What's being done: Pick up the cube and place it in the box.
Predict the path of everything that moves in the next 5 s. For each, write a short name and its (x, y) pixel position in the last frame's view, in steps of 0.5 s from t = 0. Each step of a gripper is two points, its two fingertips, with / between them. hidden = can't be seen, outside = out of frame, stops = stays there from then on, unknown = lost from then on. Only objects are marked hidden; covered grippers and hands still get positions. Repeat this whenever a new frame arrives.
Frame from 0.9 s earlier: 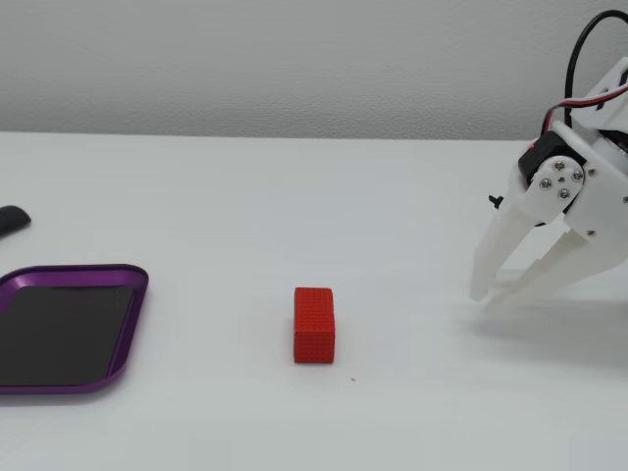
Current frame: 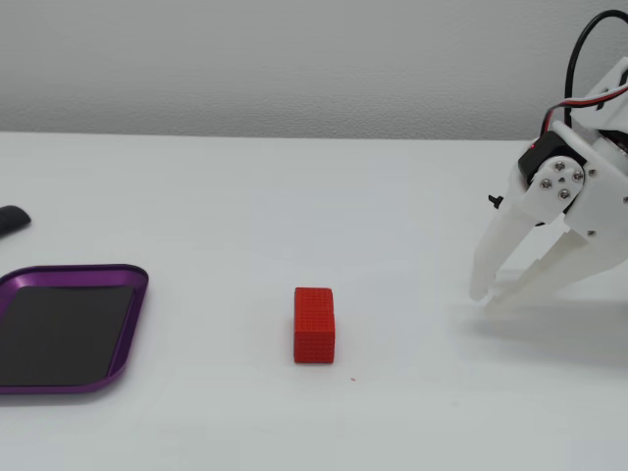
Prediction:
red block: (314, 325) (314, 325) (314, 325) (314, 325) (316, 325) (324, 327) (331, 321) (291, 229) (165, 152) (41, 250) (36, 299)
white robot gripper: (477, 298)/(487, 310) (439, 242)/(454, 262) (384, 206)/(427, 233) (319, 240)/(400, 262) (284, 300)/(368, 313) (287, 329)/(361, 338) (305, 349)/(360, 350) (264, 249)/(313, 263) (139, 169)/(181, 200) (3, 272)/(55, 297) (0, 314)/(53, 339)

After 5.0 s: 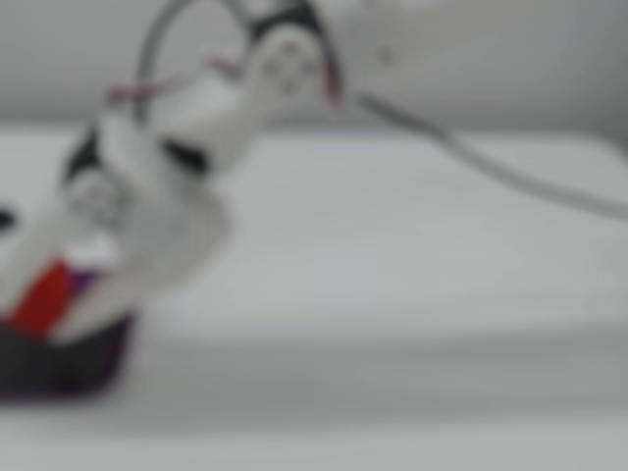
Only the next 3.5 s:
red block: (36, 299) (44, 335) (45, 342) stops
white robot gripper: (0, 314)/(53, 339) (21, 298)/(94, 320) (73, 139)/(159, 164) (204, 117)/(288, 131) (358, 158)/(421, 188) (436, 208)/(478, 240) (461, 261)/(486, 281) (486, 314)/(494, 322)

